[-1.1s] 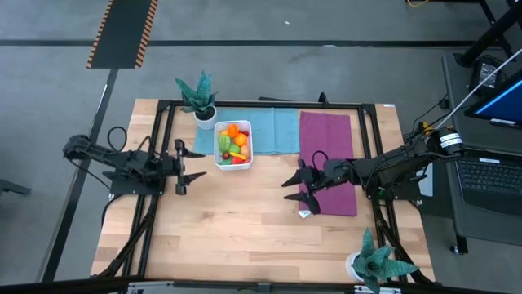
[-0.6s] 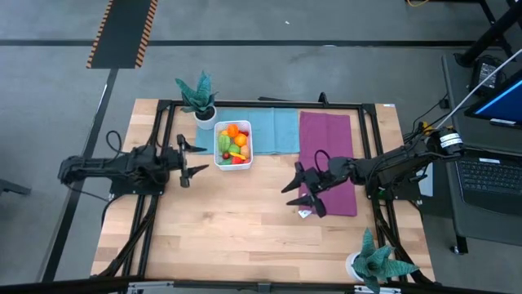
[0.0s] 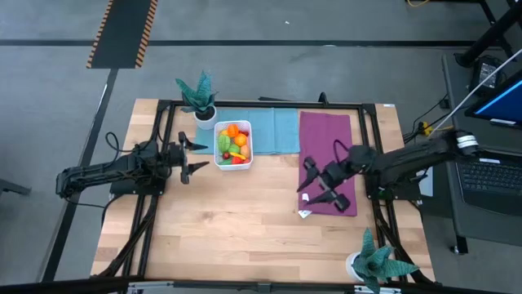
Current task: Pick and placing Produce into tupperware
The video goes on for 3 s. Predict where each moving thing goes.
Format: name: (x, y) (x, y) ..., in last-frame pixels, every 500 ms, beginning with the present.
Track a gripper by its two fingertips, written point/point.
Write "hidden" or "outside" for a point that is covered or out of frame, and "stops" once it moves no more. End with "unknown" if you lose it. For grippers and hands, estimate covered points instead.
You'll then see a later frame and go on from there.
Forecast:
robot's right gripper: (305, 205)/(296, 193) (336, 192)/(329, 179) (339, 194)/(334, 181) (336, 196)/(331, 183) (332, 180)/(329, 168) (336, 168)/(334, 155) (336, 168)/(334, 155)

